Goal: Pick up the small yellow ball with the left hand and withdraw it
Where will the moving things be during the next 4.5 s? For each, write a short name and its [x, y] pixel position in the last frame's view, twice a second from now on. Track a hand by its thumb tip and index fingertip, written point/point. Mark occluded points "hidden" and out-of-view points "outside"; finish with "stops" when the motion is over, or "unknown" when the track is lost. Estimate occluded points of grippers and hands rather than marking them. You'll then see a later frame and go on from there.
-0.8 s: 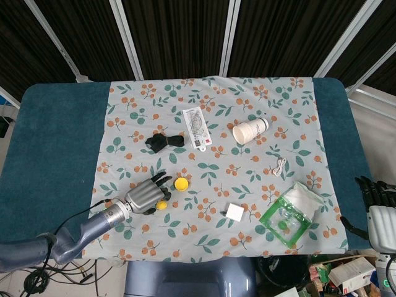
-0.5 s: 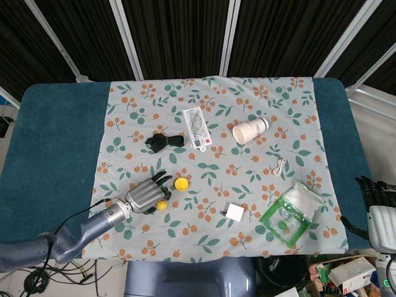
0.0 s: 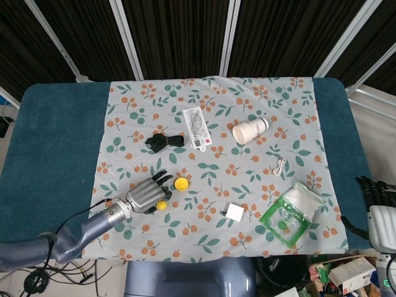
small yellow ball: [161, 205] [161, 205] [161, 207] [161, 199] [171, 189] [180, 182] stops
left robot hand: [157, 209]/[165, 199] [157, 210]/[165, 200] [158, 212]/[165, 204] [160, 205]/[166, 196] [170, 195]/[176, 186] [179, 187]/[186, 178] [177, 192]/[194, 174] [176, 184]/[199, 155] [102, 198]/[106, 159] [43, 209]/[33, 163]

